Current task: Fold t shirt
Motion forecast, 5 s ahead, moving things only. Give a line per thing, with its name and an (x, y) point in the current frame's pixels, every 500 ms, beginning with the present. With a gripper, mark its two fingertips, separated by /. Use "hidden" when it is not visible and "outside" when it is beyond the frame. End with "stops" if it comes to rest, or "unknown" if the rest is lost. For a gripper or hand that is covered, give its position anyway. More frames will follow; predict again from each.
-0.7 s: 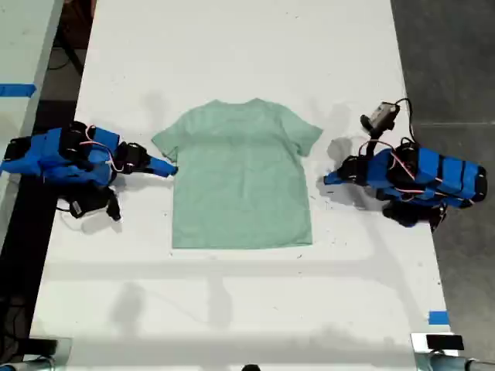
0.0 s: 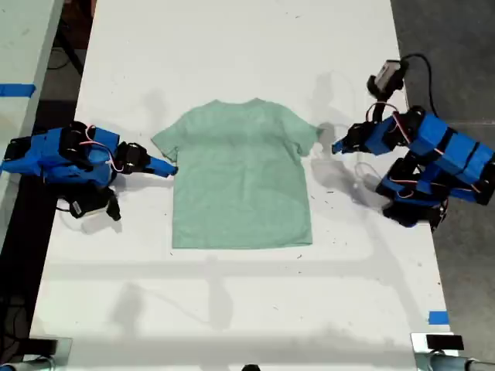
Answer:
robot's right gripper: (339, 147)/(344, 149) (337, 125)/(348, 128) (325, 124)/(332, 126) (326, 114)/(327, 115) (263, 141)/(264, 141) (253, 150)/(268, 151) (301, 154)/(302, 154) (316, 170)/(317, 170) (320, 168)/(321, 168) stops

